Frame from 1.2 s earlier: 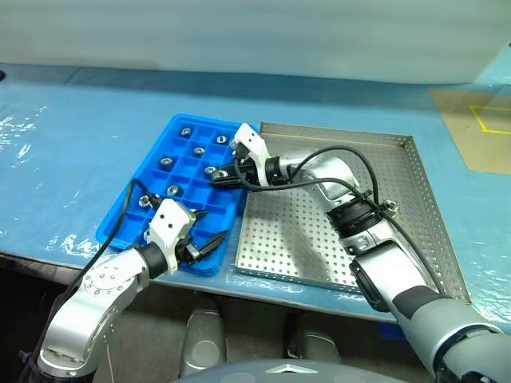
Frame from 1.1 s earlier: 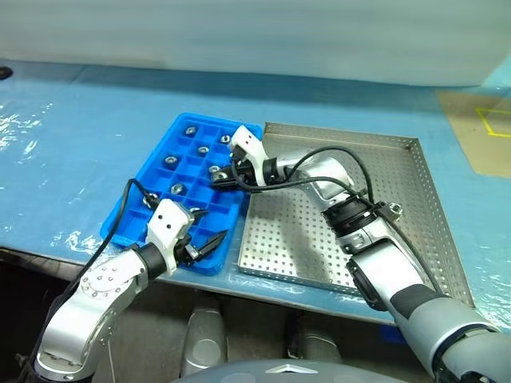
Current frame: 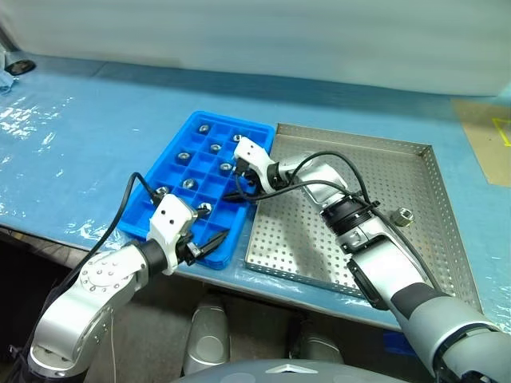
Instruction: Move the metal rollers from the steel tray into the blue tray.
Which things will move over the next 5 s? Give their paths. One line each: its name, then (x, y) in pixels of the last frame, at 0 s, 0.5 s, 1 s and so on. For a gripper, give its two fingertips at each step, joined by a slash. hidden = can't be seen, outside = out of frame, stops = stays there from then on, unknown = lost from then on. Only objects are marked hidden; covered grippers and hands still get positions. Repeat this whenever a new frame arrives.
metal roller: (236, 196) hidden hidden hidden hidden hidden hidden hidden (222, 195) hidden hidden
metal roller: (402, 217) hidden hidden (358, 195) (355, 188) (352, 181) (333, 169) (280, 166) (240, 171) (232, 196) (224, 221)
left gripper: (230, 229)/(210, 210) (252, 217)/(236, 195) (267, 211)/(255, 189) (279, 207)/(268, 184) (277, 205)/(266, 183) (275, 203)/(263, 181) (266, 206)/(254, 184) (245, 221)/(228, 201) (229, 236)/(209, 215) (224, 244)/(204, 223) (220, 253)/(199, 232)
right gripper: (221, 197)/(233, 171) (264, 172)/(282, 152) (305, 167)/(327, 150) (339, 174)/(362, 156) (339, 176)/(356, 162) (339, 178)/(351, 167) (321, 172)/(331, 164) (270, 172)/(276, 160) (230, 179)/(235, 165) (225, 206)/(228, 189) (219, 232)/(221, 213)

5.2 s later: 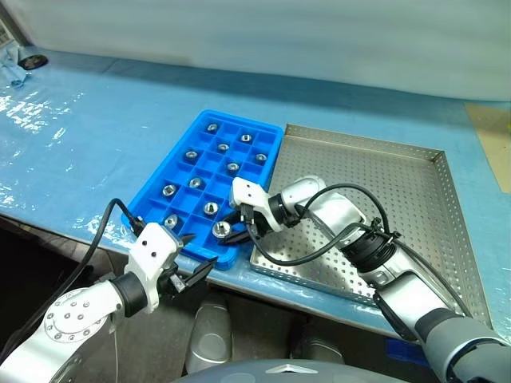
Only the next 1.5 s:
metal roller: (221, 231) (221, 232) (223, 235) (196, 242)
left gripper: (218, 257)/(196, 235) (222, 242)/(202, 220) (227, 224)/(208, 202) (251, 191)/(236, 171)
right gripper: (217, 243)/(219, 223) (220, 232)/(223, 206) (224, 218)/(230, 186) (265, 180)/(283, 156)

